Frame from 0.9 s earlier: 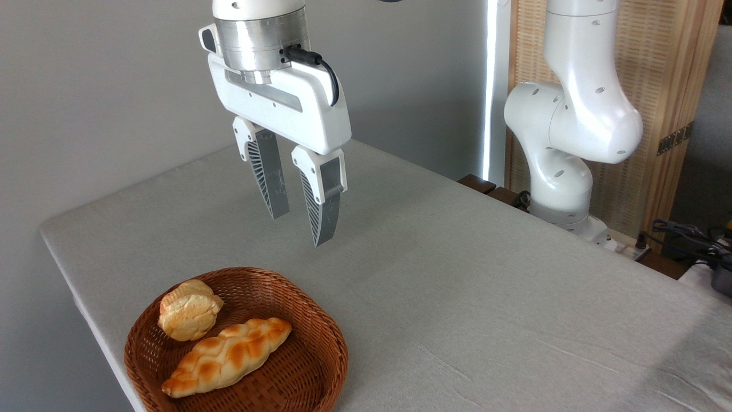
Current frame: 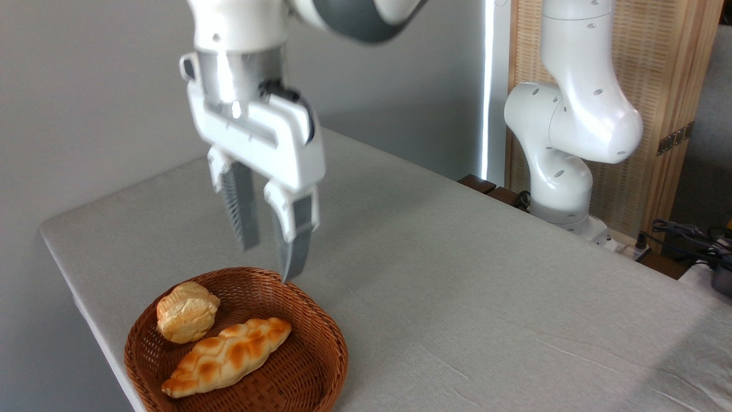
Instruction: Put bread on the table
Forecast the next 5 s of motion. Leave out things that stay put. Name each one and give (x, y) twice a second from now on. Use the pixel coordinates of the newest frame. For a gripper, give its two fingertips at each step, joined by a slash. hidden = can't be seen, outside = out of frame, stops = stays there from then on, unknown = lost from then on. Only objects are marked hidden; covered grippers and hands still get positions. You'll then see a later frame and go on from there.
long braided bread loaf: (226, 356) (226, 356) (226, 356) (226, 356) (226, 357) (230, 342) (298, 273) (359, 266) (371, 269) (378, 276) (385, 284)
robot gripper: (250, 247)/(292, 279) (225, 310)/(258, 342) (236, 336)/(262, 365) (237, 340)/(255, 363) (240, 342)/(251, 355) (246, 322)/(254, 332) (308, 252)/(319, 260) (365, 248)/(375, 255) (374, 251)/(388, 261) (371, 244)/(392, 263) (355, 229)/(384, 256)

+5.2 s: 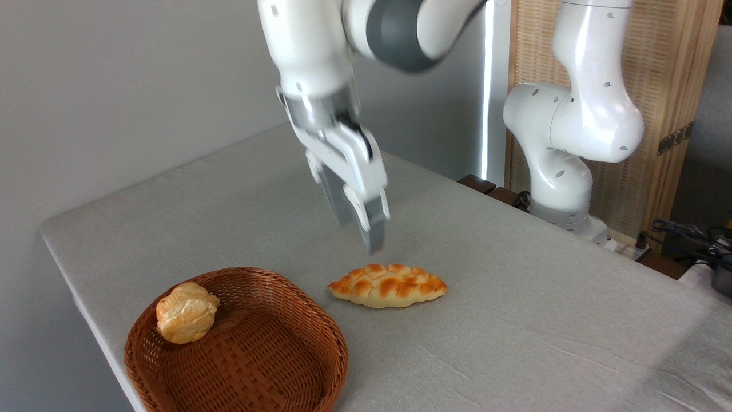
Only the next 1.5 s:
robot gripper: (347, 223)/(376, 252) (277, 204)/(315, 233) stops

